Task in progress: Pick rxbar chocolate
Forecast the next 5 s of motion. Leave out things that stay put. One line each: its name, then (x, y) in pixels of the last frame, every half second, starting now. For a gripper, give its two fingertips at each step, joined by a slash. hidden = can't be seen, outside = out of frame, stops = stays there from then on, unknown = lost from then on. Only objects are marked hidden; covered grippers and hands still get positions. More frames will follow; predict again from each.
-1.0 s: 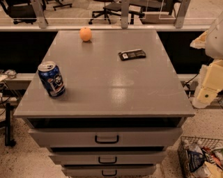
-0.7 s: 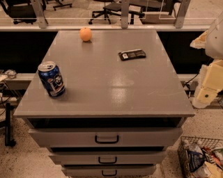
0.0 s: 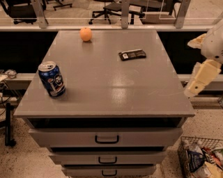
robot gripper: (188, 94)/(189, 44) (173, 84)/(178, 42) (159, 74)/(168, 40) (145, 66)/(158, 38) (133, 62)/(149, 37) (130, 62)/(146, 41) (129, 63)/(145, 42) (129, 63)/(145, 42) (129, 63)/(145, 42) (129, 61)/(143, 43) (129, 59)/(140, 44)

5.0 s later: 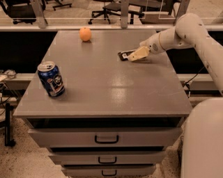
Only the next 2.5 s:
black rxbar chocolate bar: (132, 55) (133, 54) (134, 53) (131, 49) (124, 38) (121, 34)
robot gripper: (129, 59)/(140, 44) (130, 57)/(136, 46) (130, 56)/(135, 48) (128, 52)/(132, 44) (120, 41)/(125, 32) (116, 37)/(121, 28)

